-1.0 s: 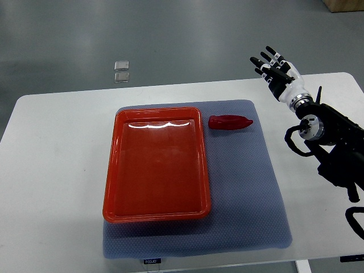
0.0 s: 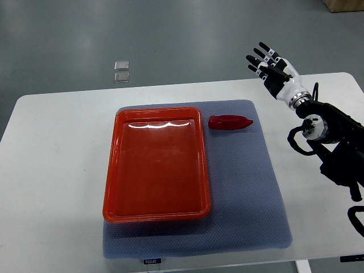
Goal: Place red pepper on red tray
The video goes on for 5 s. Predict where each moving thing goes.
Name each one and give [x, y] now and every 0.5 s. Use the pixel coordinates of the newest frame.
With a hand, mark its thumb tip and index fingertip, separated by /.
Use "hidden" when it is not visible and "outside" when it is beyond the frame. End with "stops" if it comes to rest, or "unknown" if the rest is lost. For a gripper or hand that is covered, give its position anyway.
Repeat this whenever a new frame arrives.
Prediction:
red pepper: [229, 122] [229, 122] [229, 122] [229, 122] [229, 122] [229, 122] [229, 122] [229, 122] [229, 122] [229, 126] [229, 115]
right robot hand: [247, 57]/[260, 43] [249, 58]/[262, 45] [250, 59]/[263, 46] [245, 63]/[257, 42] [243, 91]/[236, 58] [232, 124]/[218, 93] [236, 129]/[218, 102] [238, 129]/[222, 108] [235, 130]/[221, 114] [234, 131]/[222, 118] [234, 120]/[222, 108]

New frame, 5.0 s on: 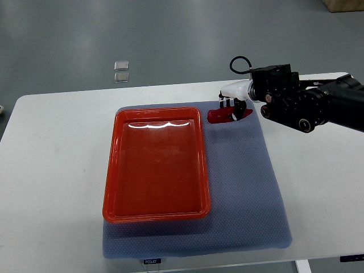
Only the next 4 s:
red pepper: [229, 115] [194, 94] [164, 122] [152, 137] [152, 146] [152, 149] stops
right robot hand: [234, 119]/[222, 107] [200, 100]/[187, 87] [171, 124]/[157, 113] [161, 140]/[145, 128] [165, 149]/[144, 134] [165, 145]/[140, 119] [157, 103]/[146, 65] [179, 67]/[186, 37] [205, 48]/[223, 30]

